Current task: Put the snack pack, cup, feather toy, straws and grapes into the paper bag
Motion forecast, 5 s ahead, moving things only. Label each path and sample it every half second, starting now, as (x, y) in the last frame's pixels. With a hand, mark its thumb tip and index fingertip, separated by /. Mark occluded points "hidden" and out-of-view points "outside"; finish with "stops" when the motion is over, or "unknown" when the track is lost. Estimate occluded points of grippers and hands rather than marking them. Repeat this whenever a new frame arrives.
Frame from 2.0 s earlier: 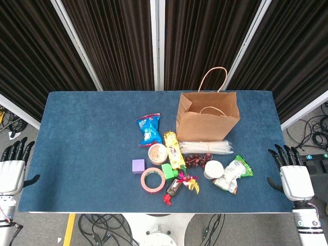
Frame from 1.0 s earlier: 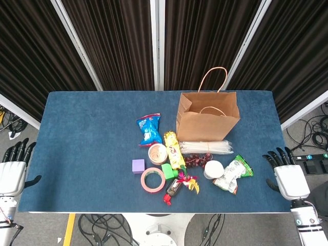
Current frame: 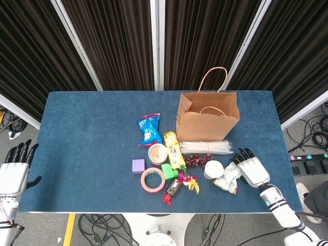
green and white snack pack: (233, 174) (231, 178) (232, 175) (237, 148) (233, 106) (229, 79) (222, 95) (223, 101) (219, 104) hidden hidden
left robot hand: (41, 177)/(38, 144) (42, 177)/(38, 145) (43, 177)/(40, 145) (46, 176)/(43, 144) (45, 174)/(43, 142) stops
right robot hand: (240, 177)/(232, 159) (236, 176)/(228, 162) (241, 174)/(234, 160) (254, 153)/(243, 132) (250, 112)/(243, 87) (242, 83)/(239, 58) (230, 96)/(225, 75) (224, 100)/(216, 78) (223, 100)/(212, 73) (219, 95)/(212, 69) (240, 110)/(234, 71)

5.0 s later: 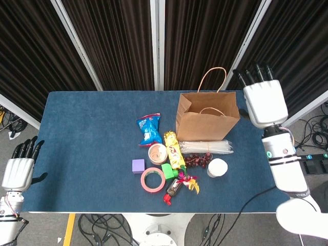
white paper cup: (217, 168) (217, 168) (217, 168) (217, 168) (217, 168) (217, 168) (216, 160) (211, 132) (221, 75) (228, 85) (222, 102)
right robot hand: (240, 110)/(234, 71) (239, 172)/(231, 140) (225, 181)/(218, 151) (218, 179)/(211, 150) (216, 178)/(211, 155) (215, 176)/(212, 157) (214, 167)/(211, 150) (208, 142)/(205, 123) (216, 89)/(216, 65) (224, 94)/(224, 75) (224, 110)/(219, 91)

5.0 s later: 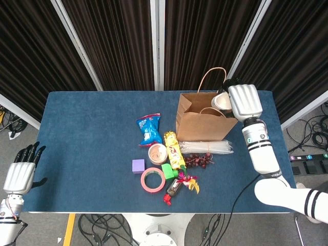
white paper cup: (222, 102) (215, 110) hidden (215, 110) stops
colorful feather toy: (188, 180) (188, 180) (188, 180) (188, 180) (188, 180) (188, 180) (187, 180) (187, 180) (188, 180) (187, 179) (183, 173)
right robot hand: (224, 110)/(219, 91) (216, 113)/(213, 75) (199, 129)/(189, 89) (209, 170)/(195, 138) (208, 187)/(197, 155) (201, 193)/(188, 161) (195, 194)/(183, 164) (188, 192)/(182, 166) (186, 187)/(185, 167) (186, 184)/(186, 167) (185, 181)/(186, 164)
human hand: outside outside outside outside outside outside outside outside outside (4, 148)/(4, 142) (6, 166)/(15, 159)

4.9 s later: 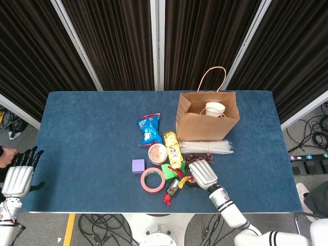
colorful feather toy: (183, 175) (183, 168) (181, 139) (191, 91) (218, 71) (215, 88) (215, 96) (204, 104) (199, 107) stops
left robot hand: (44, 182)/(43, 150) (45, 182)/(44, 151) (48, 182)/(47, 150) (47, 181)/(46, 150) (46, 182)/(46, 150) (48, 182)/(48, 151) (50, 181)/(49, 150) (50, 181)/(50, 149) (52, 180)/(51, 148) (55, 180)/(54, 148) (55, 180)/(54, 148)
right robot hand: (185, 182)/(186, 165) (185, 176)/(187, 159) (184, 148)/(187, 130) (193, 102)/(198, 83) (217, 85)/(227, 66) (215, 101)/(223, 81) (222, 105)/(219, 78) (216, 107)/(214, 71) (207, 100)/(210, 56) (194, 131)/(189, 93) (203, 163)/(193, 139)

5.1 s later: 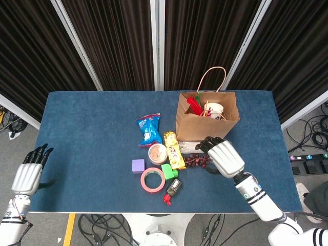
bundle of clear straws: (206, 147) (206, 147) (206, 147) (206, 147) (206, 147) (206, 147) (206, 147) (206, 147) (207, 148) (207, 145) (207, 139)
left robot hand: (54, 180)/(53, 148) (50, 182)/(48, 151) (48, 182)/(45, 151) (47, 182)/(44, 151) (47, 183)/(45, 151) (49, 183)/(47, 152) (49, 182)/(48, 151) (49, 183)/(48, 152) (49, 184)/(48, 152) (49, 184)/(50, 152) (53, 183)/(53, 151)
right robot hand: (206, 168)/(196, 148) (215, 172)/(206, 153) (209, 173)/(202, 153) (209, 165)/(202, 148) (217, 163)/(212, 144) (222, 161)/(217, 143) (219, 159)/(214, 140) (218, 157)/(214, 139) (217, 155)/(214, 139) (220, 152)/(217, 134) (221, 148)/(219, 130)

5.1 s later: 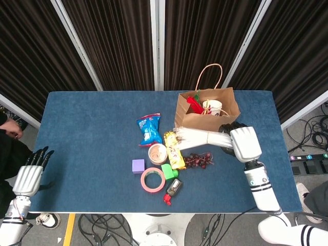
bundle of clear straws: (208, 138) (192, 130) (200, 97) (241, 77) (256, 88) (251, 93) (242, 96) (233, 97) (223, 96) (222, 100) (233, 115)
right robot hand: (221, 148)/(220, 129) (208, 141)/(204, 120) (216, 112)/(216, 89) (257, 95)/(266, 71) (275, 101)/(276, 75) (267, 103)/(262, 80) (251, 105)/(245, 86) (238, 102)/(232, 83) (230, 96)/(224, 66) (233, 82)/(229, 39) (244, 72)/(244, 16)
human hand: (14, 137)/(19, 138) (6, 142)/(10, 142) (10, 139)/(15, 139) (13, 138)/(17, 138) (11, 140)/(15, 141) (12, 143)/(16, 142) (18, 149)/(23, 146) (12, 155)/(19, 152) outside outside outside

